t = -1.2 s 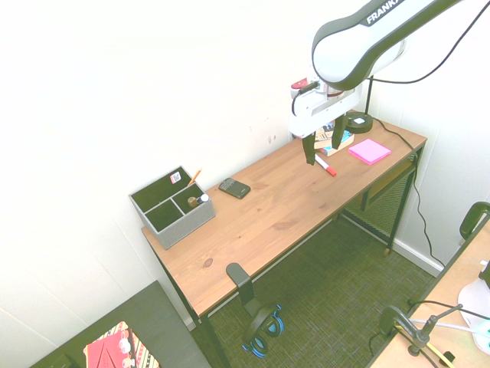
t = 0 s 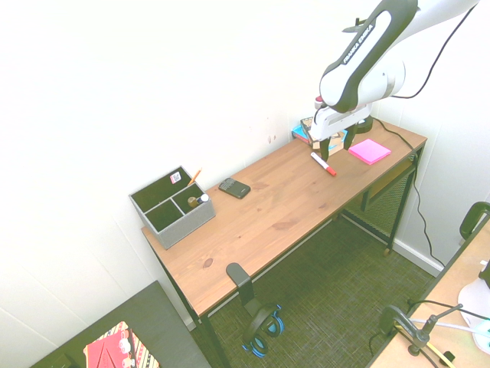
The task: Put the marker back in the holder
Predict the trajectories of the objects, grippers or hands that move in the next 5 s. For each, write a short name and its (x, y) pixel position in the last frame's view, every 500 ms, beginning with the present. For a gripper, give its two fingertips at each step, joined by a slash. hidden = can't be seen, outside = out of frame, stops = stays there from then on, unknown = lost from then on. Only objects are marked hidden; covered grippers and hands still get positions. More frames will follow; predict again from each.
white marker with red cap: (324, 164) (324, 164) (324, 164) (325, 164) (315, 161) (301, 158) (288, 155) (250, 167) (208, 182) (166, 198) (167, 209)
robot gripper: (325, 160)/(346, 149) (329, 169)/(348, 159) (326, 171)/(343, 162) (328, 172)/(339, 166) (318, 168)/(326, 163) (304, 163)/(312, 159) (291, 158)/(298, 154) (249, 170)/(256, 169) (203, 185)/(210, 186) (156, 201)/(164, 204) (158, 214)/(166, 216)

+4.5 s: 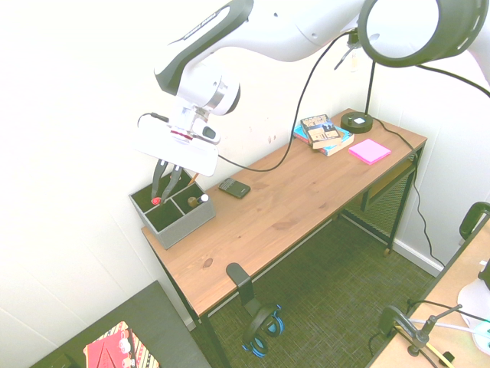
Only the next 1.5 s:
white marker with red cap: (163, 199) (167, 210) (167, 218) (165, 225)
robot gripper: (153, 202)/(161, 205) (158, 214)/(166, 217) (152, 206)/(167, 209) (143, 192)/(166, 196)

